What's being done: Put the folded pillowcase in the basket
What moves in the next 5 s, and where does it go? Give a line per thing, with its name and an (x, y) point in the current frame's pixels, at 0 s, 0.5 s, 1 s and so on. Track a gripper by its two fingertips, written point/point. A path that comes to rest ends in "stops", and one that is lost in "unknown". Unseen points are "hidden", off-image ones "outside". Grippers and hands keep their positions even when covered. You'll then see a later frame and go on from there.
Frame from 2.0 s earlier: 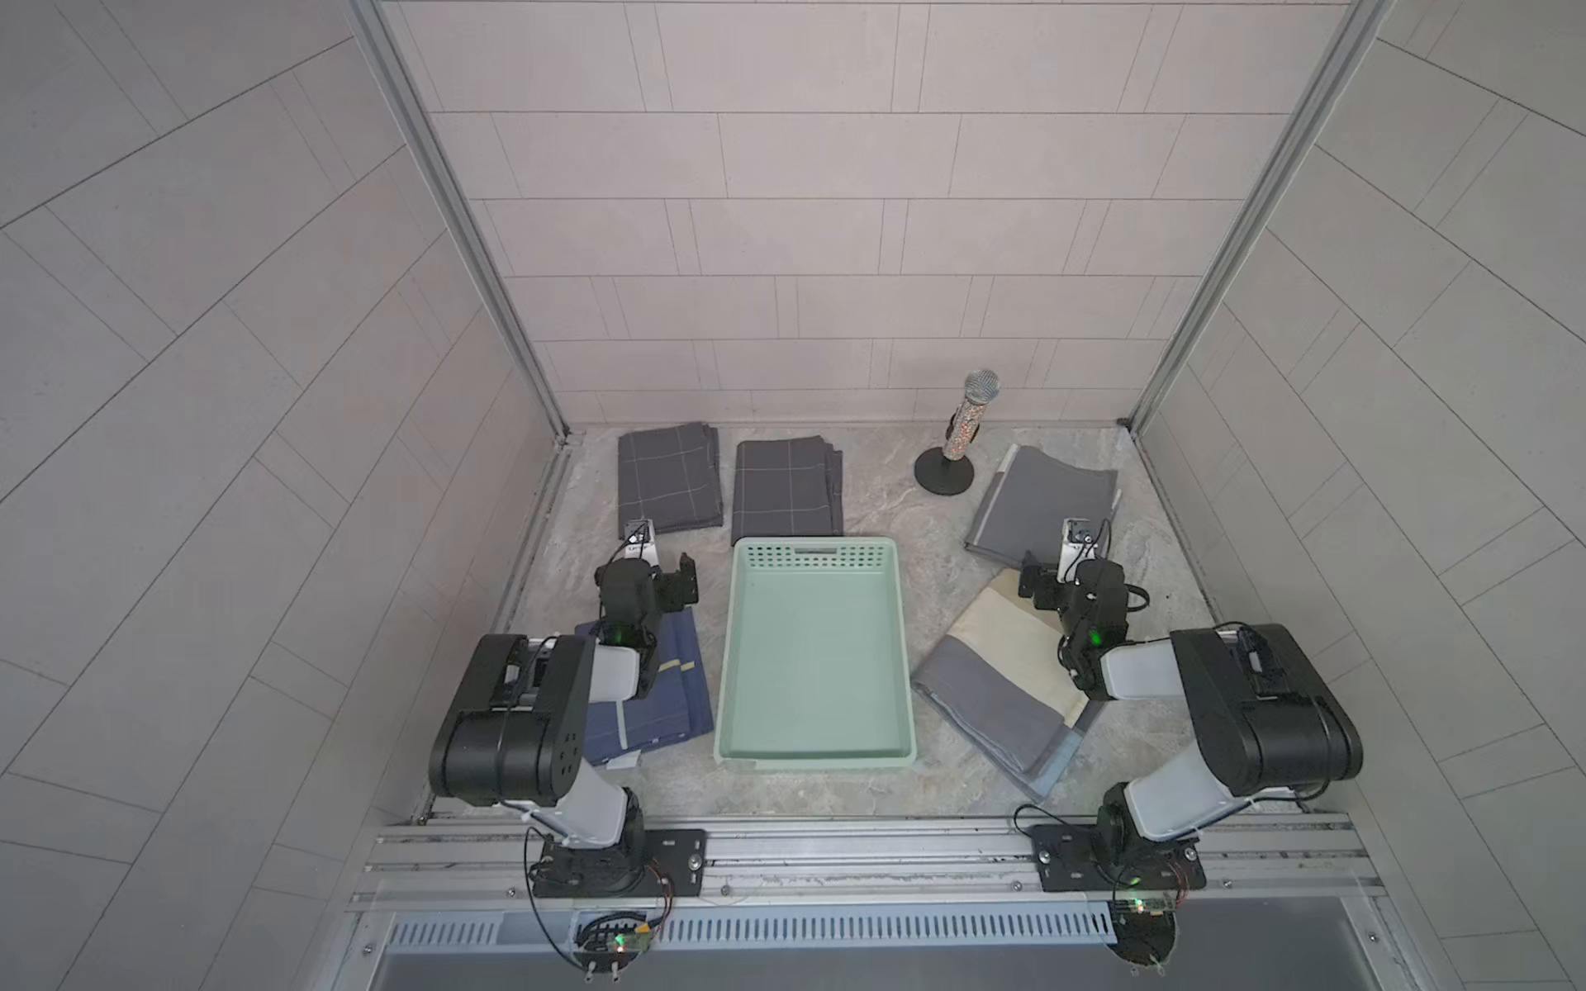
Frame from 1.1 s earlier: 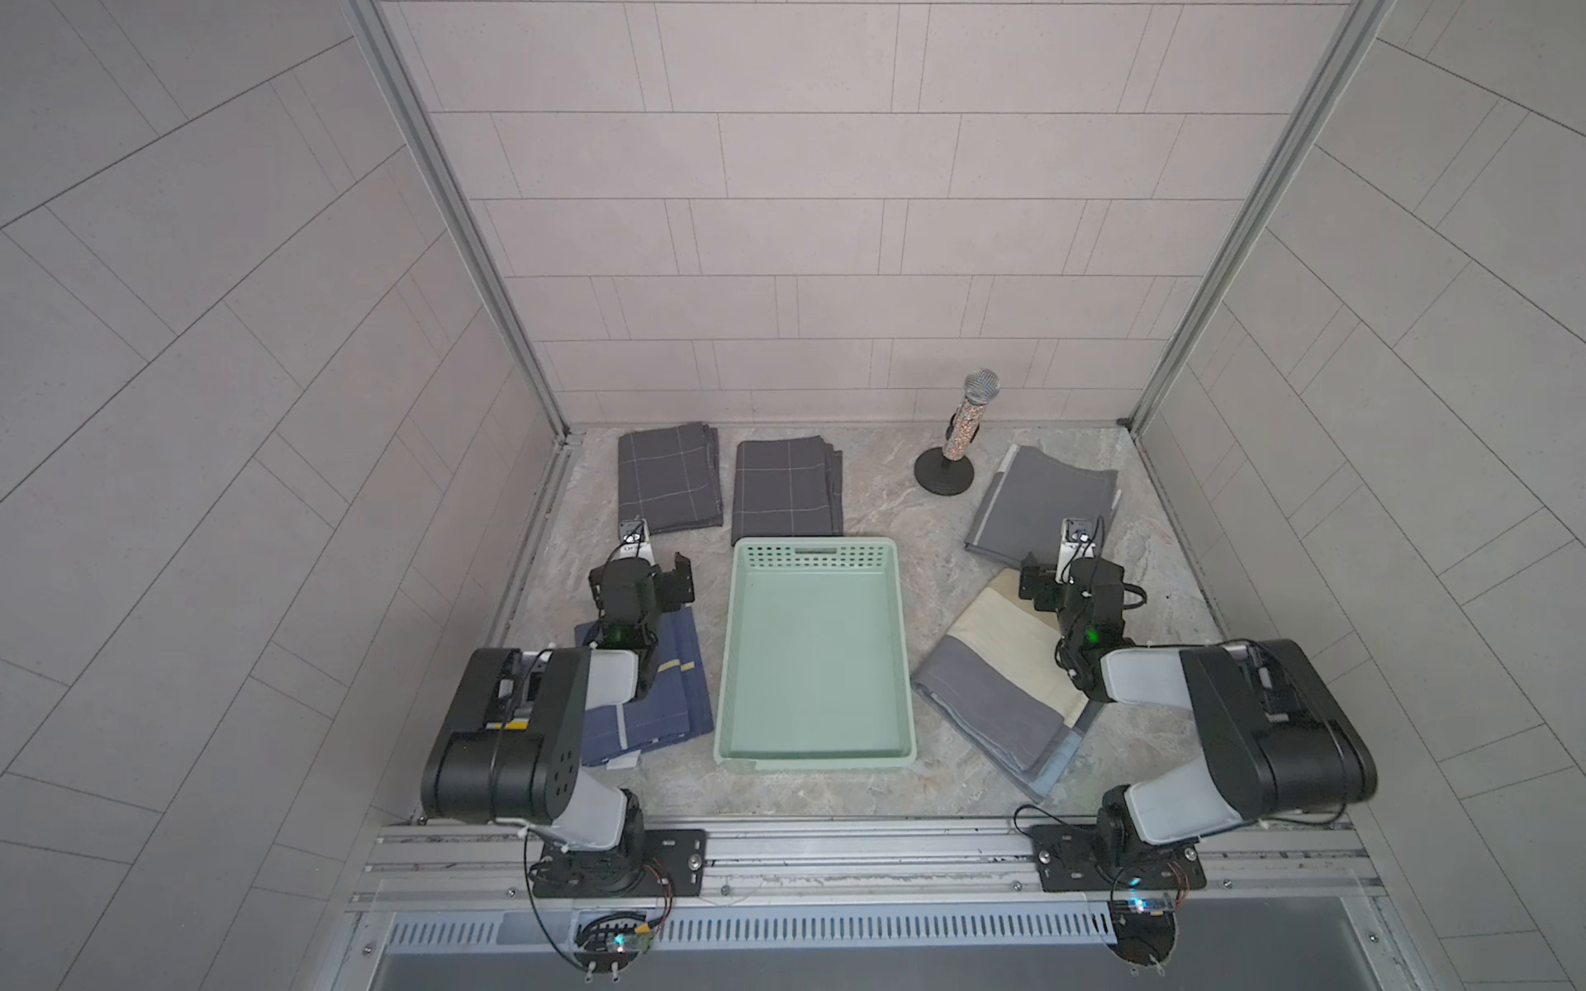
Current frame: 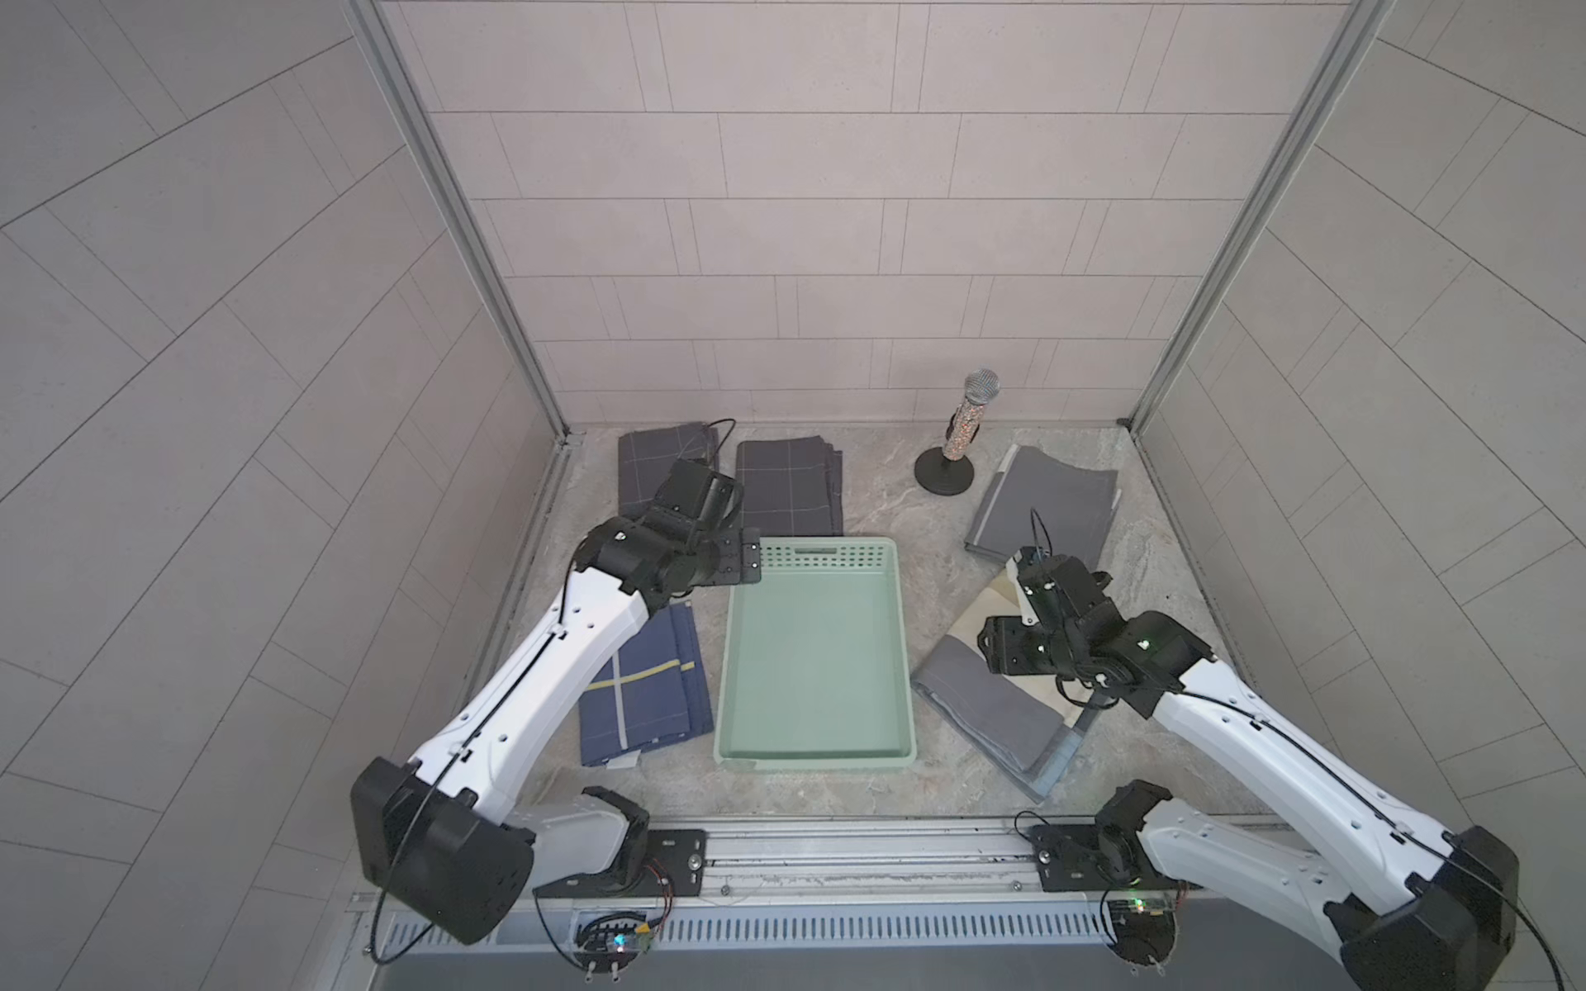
mint green basket: (815, 652) (815, 652) (804, 649) (776, 643) stops
beige and grey pillowcase: (1019, 679) (1019, 679) (1019, 679) (1019, 679) (1019, 679) (993, 690) (991, 714) (991, 716) (991, 716) (983, 706) (942, 654)
left gripper: (741, 535)/(746, 575) (696, 572)/(699, 612) (710, 591)/(714, 625) (725, 582)/(728, 614) (808, 586)/(806, 620) (859, 584)/(853, 621) (918, 594)/(907, 629) (968, 615)/(953, 642) (959, 625)/(941, 643) (940, 621)/(930, 628) (895, 580)/(885, 587)
right gripper: (991, 664)/(989, 629) (932, 701)/(922, 666) (896, 704)/(890, 674) (874, 691)/(871, 664) (985, 653)/(994, 640) (980, 659)/(992, 648) (1016, 698)/(1021, 681) (1073, 694)/(1053, 667) (1070, 704)/(1051, 677) (1066, 700)/(1048, 675) (1056, 681)/(1036, 654)

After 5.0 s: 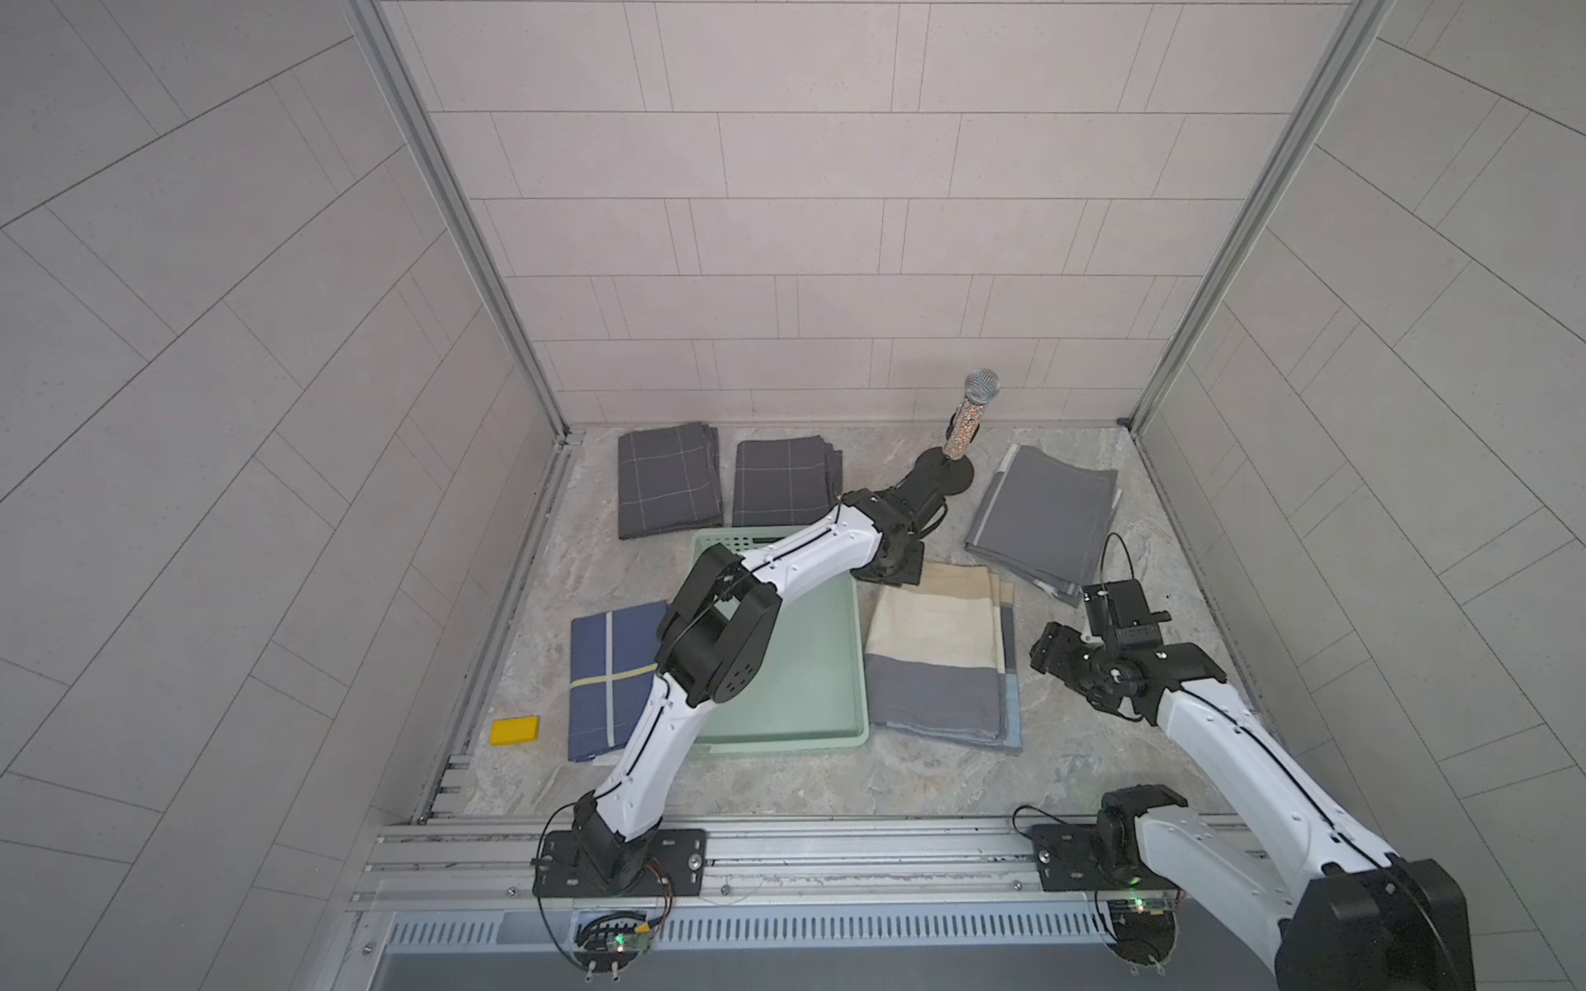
beige and grey pillowcase: (942, 654) (944, 659) (944, 661) (939, 633) (934, 605) (783, 617) (773, 637) stops
left gripper: (895, 580)/(885, 587) (895, 587)/(885, 595) (895, 590)/(885, 597) (898, 567)/(888, 575) (902, 545)/(892, 552) (739, 550)/(731, 557) (731, 567)/(721, 575) (736, 570)/(716, 585) (753, 551)/(730, 581) (801, 613)/(789, 644) (805, 608)/(792, 641)
right gripper: (1056, 681)/(1036, 654) (1023, 736)/(1001, 709) (1014, 738)/(1004, 726) (1001, 707)/(994, 695) (989, 676)/(984, 664) (850, 684)/(848, 671) (825, 699)/(820, 686) (828, 711)/(818, 686) (926, 661)/(909, 629) (1059, 572)/(1043, 554) (1044, 576)/(1029, 562)

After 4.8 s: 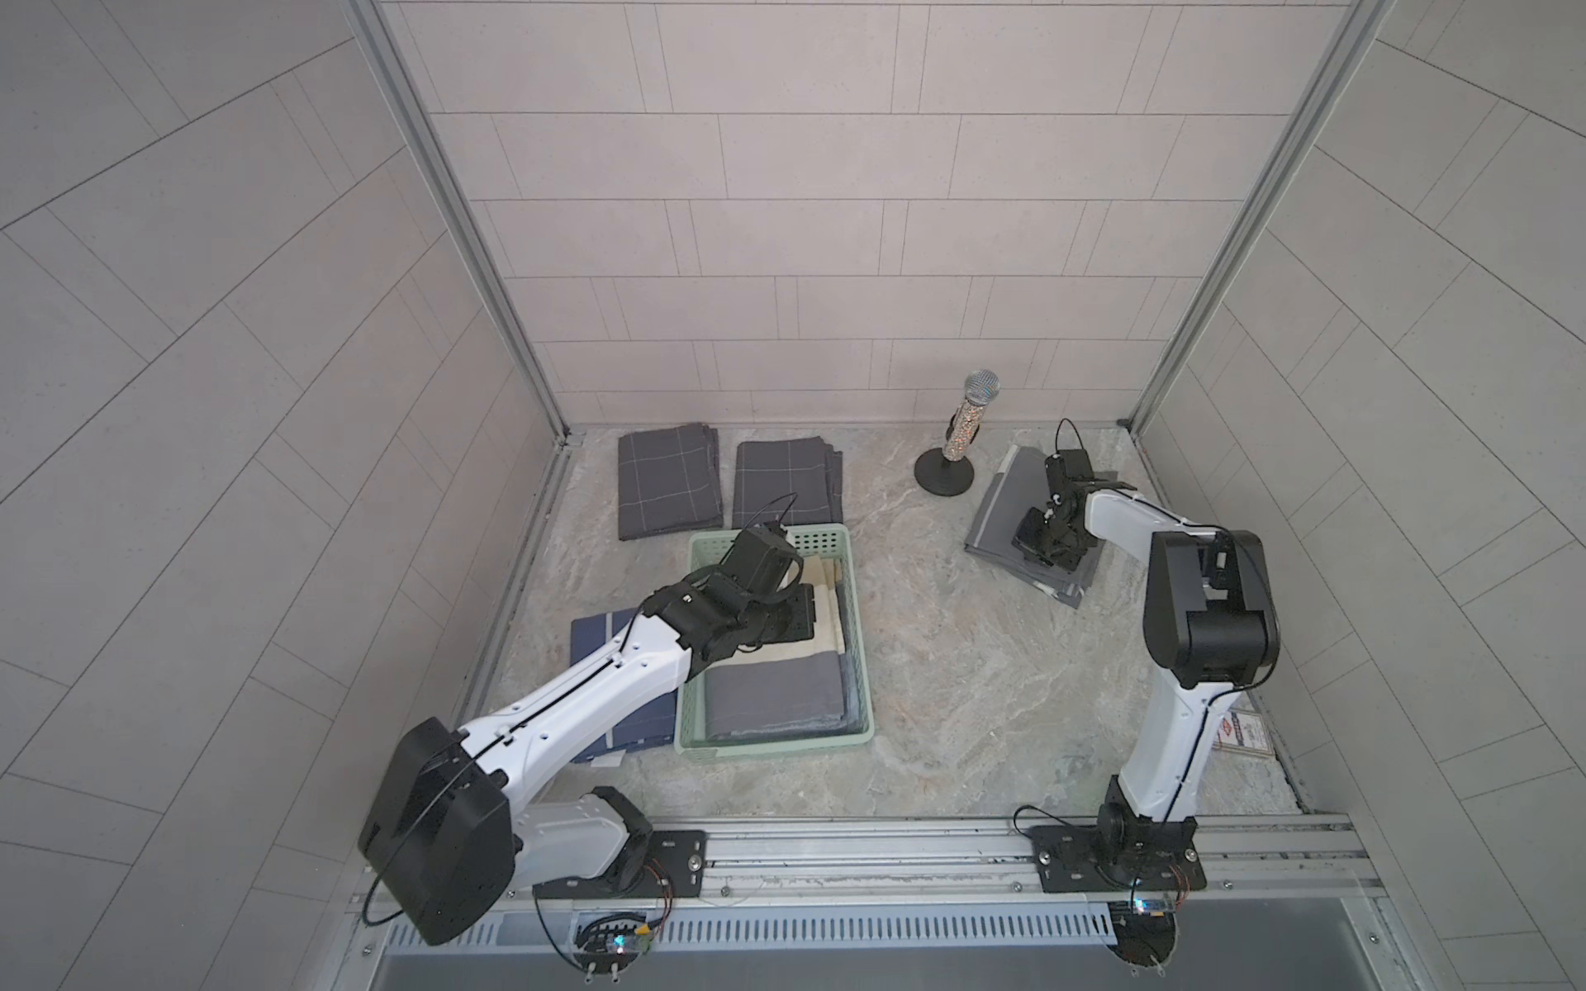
plain grey pillowcase: (1043, 523) (1036, 560) (1032, 583) (1027, 599) (1002, 658) (994, 679) (994, 679) (992, 675) (977, 661) (961, 647) (944, 641)
left gripper: (803, 609)/(790, 642) (808, 607)/(796, 639) (814, 607)/(797, 639) (814, 605)/(798, 639) (840, 595)/(827, 628) (924, 584)/(912, 615) (938, 606)/(924, 628) (933, 610)/(922, 620) (922, 598)/(912, 605) (912, 585)/(902, 592) (896, 580)/(886, 587)
right gripper: (1041, 555)/(1026, 543) (1048, 607)/(1033, 592) (1048, 605)/(1033, 588) (1026, 605)/(1012, 591) (997, 665)/(982, 650) (1032, 671)/(1009, 646) (1051, 688)/(1028, 659) (1053, 696)/(1031, 666) (1046, 713)/(1024, 685) (1038, 728)/(1017, 705) (1016, 710)/(1007, 698)

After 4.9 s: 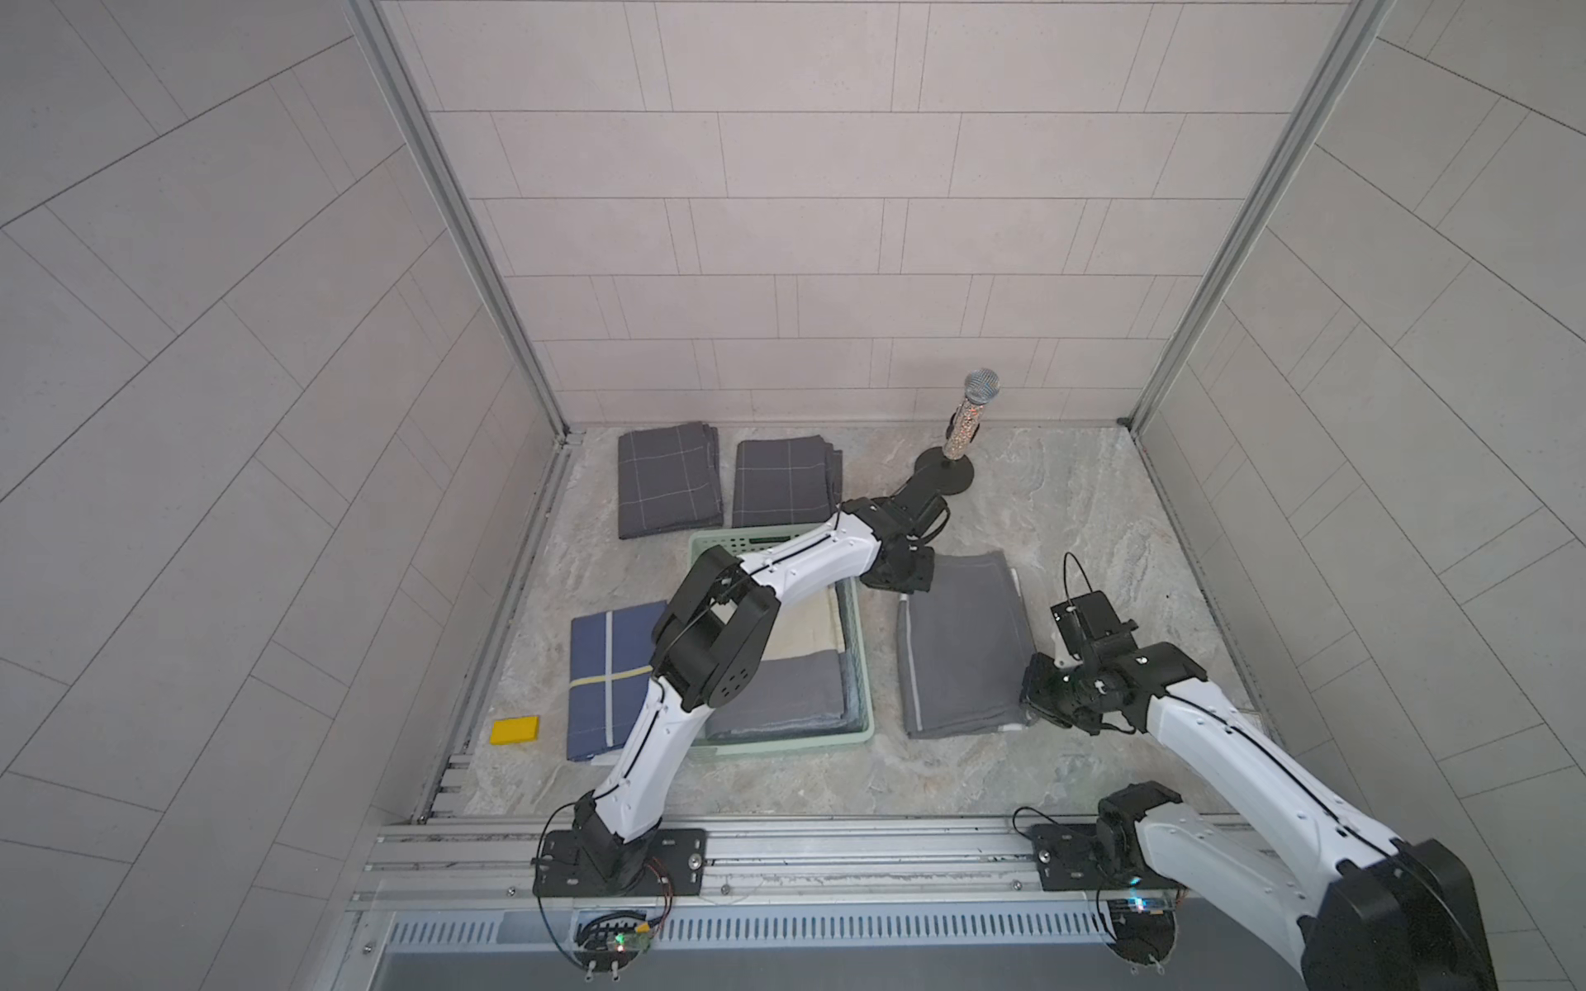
mint green basket: (773, 639) (773, 639) (773, 639) (773, 639) (774, 639) (776, 639) (778, 639) (813, 642) (908, 632) (944, 619) (944, 619)
beige and grey pillowcase: (776, 649) (776, 649) (776, 649) (776, 649) (777, 649) (778, 649) (781, 649) (816, 650) (908, 640) (947, 627) (947, 627)
plain grey pillowcase: (961, 647) (873, 617) (793, 599) (786, 635) (788, 642) (790, 642) (790, 642) (820, 642) (913, 633) (949, 622) (949, 622)
left gripper: (912, 585)/(902, 592) (831, 559)/(821, 567) (757, 543)/(747, 551) (748, 572)/(736, 581) (744, 565)/(731, 582) (733, 560)/(722, 585) (706, 599)/(703, 622) (714, 606)/(710, 628) (729, 609)/(719, 639) (682, 598)/(653, 626) (669, 643)/(647, 661)
right gripper: (1036, 714)/(1026, 701) (936, 696)/(929, 684) (845, 683)/(840, 671) (834, 704)/(825, 687) (862, 706)/(849, 679) (889, 698)/(873, 664) (873, 682)/(865, 655) (897, 683)/(890, 657) (989, 686)/(984, 660) (1024, 669)/(1018, 643) (1034, 662)/(1026, 627)

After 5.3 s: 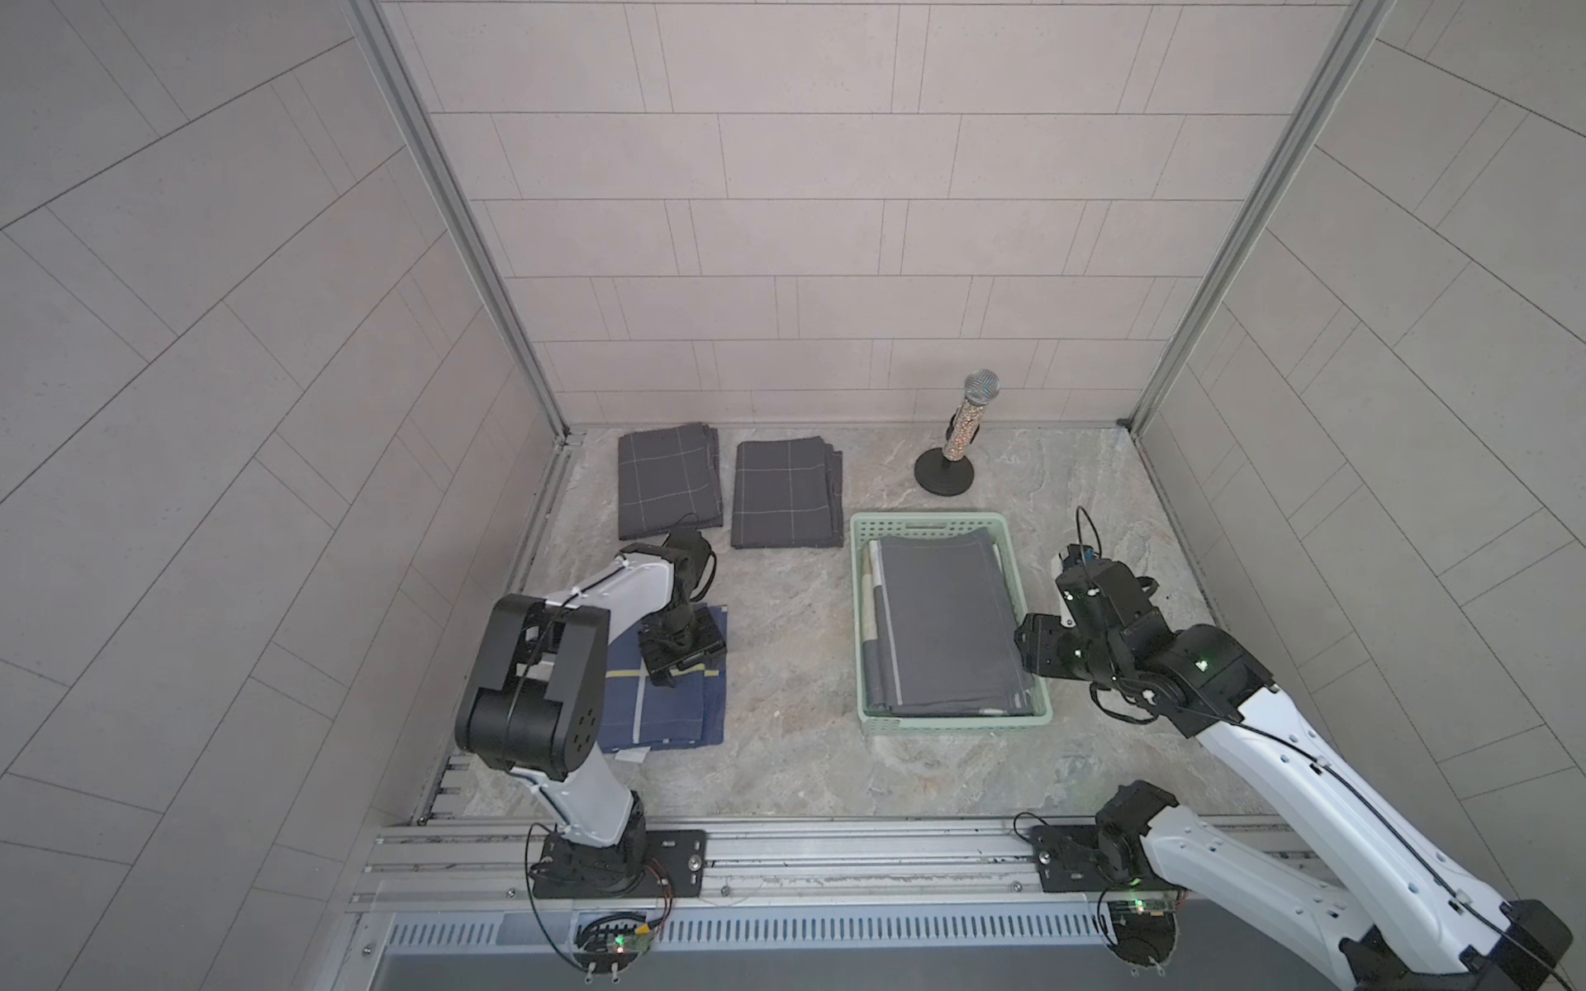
navy striped pillowcase: (662, 679) (741, 647) (751, 642) (751, 642) (750, 641) (750, 639) (753, 637) (806, 594) (898, 583) (938, 608) (953, 619)
left gripper: (689, 657)/(667, 671) (753, 632)/(734, 652) (749, 621)/(725, 644) (718, 608)/(691, 633) (693, 596)/(667, 621) (694, 595)/(679, 610) (700, 595)/(689, 606) (754, 555)/(746, 565) (844, 547)/(836, 556) (884, 570)/(874, 578) (894, 547)/(879, 563)
right gripper: (1031, 669)/(1021, 632) (1023, 669)/(1011, 632) (950, 677)/(936, 644) (857, 672)/(846, 643) (785, 675)/(775, 650) (790, 690)/(781, 672) (788, 687)/(781, 674) (853, 662)/(847, 650) (954, 656)/(949, 643) (999, 673)/(992, 659) (1028, 679)/(1018, 651)

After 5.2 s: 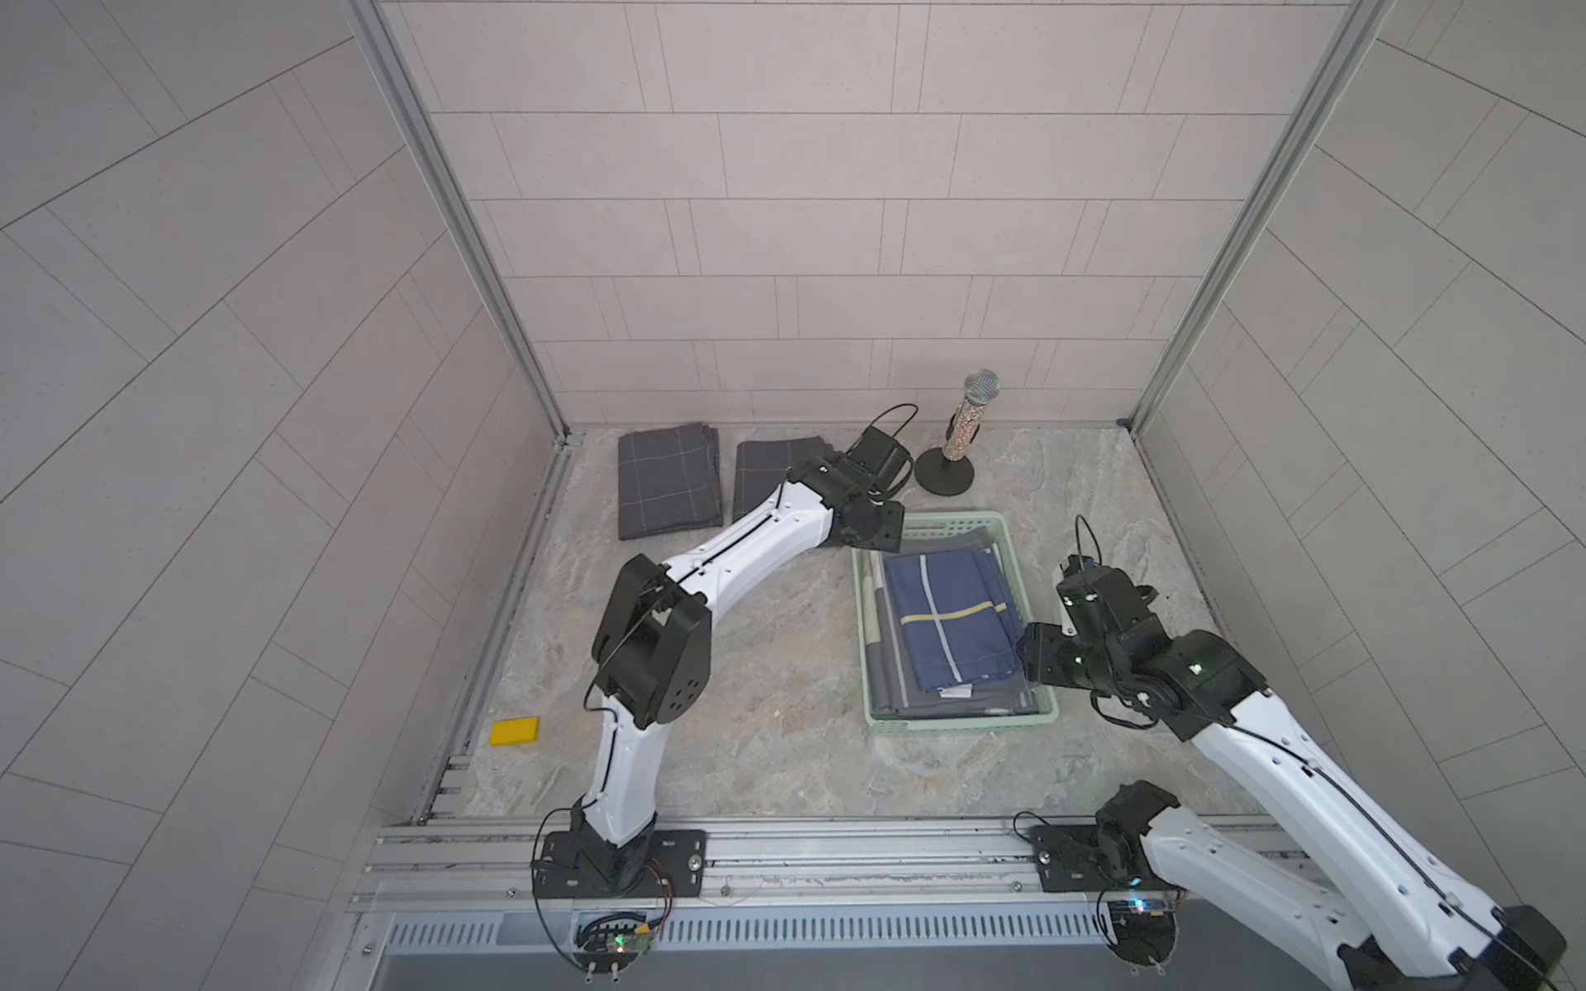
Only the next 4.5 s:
dark grey checked pillowcase: (788, 493) (778, 520) (767, 547) (753, 610) (748, 659) (748, 659) (748, 657) (748, 657) (750, 647) (848, 589)
left gripper: (892, 533)/(875, 552) (836, 555)/(817, 569) (781, 578)/(759, 585) (745, 644)/(719, 653) (720, 658)/(688, 680) (688, 597)/(650, 632) (686, 602)/(657, 632) (686, 608)/(673, 622) (688, 596)/(681, 606) (782, 543)/(774, 553)
right gripper: (1036, 679)/(1023, 644) (1030, 675)/(1017, 640) (1024, 671)/(1011, 636) (1002, 678)/(987, 642) (919, 706)/(905, 665) (796, 718)/(784, 680) (788, 718)/(776, 691) (787, 711)/(778, 696) (791, 697)/(784, 684) (910, 650)/(904, 638)

